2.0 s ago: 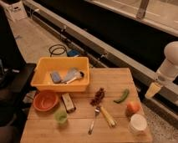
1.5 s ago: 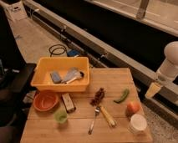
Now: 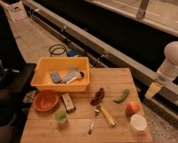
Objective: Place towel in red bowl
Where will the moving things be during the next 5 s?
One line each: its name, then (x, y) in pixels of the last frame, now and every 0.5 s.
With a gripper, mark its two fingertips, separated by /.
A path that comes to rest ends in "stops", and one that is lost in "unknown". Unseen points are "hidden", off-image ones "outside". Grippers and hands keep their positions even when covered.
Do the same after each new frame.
robot's right gripper: (148, 99)/(158, 88) (148, 98)/(158, 87) (140, 91)/(150, 80) (118, 83)/(128, 71) (113, 81)/(123, 69) (109, 76)/(120, 65) (91, 71)/(101, 60) (75, 73)/(84, 60) (75, 73)/(84, 60) (74, 67)/(82, 55) (68, 68)/(75, 57)

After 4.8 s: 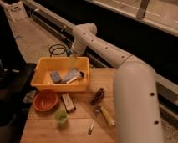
grey towel: (71, 75) (71, 75) (71, 75) (71, 75) (71, 75) (71, 75) (71, 75) (71, 75) (71, 72) (70, 63) (67, 59)
robot's right gripper: (70, 67)/(77, 56) (68, 70)/(75, 59) (67, 69)/(75, 59) (65, 71)/(73, 61) (65, 77)/(72, 67) (64, 80)/(71, 71) (65, 81)/(70, 74) (67, 78)/(68, 77) (68, 72)/(69, 72) (68, 62)/(69, 62) (64, 61)/(64, 61)

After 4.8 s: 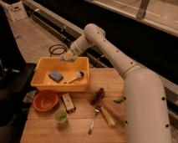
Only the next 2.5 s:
grey towel: (68, 58) (66, 60) (63, 63) (57, 69) (47, 80) (43, 87)
robot's right gripper: (66, 60)/(66, 59) (62, 64)/(62, 63) (62, 64)/(62, 63) (54, 73)/(54, 72) (43, 84)/(43, 81) (41, 93)/(42, 82)

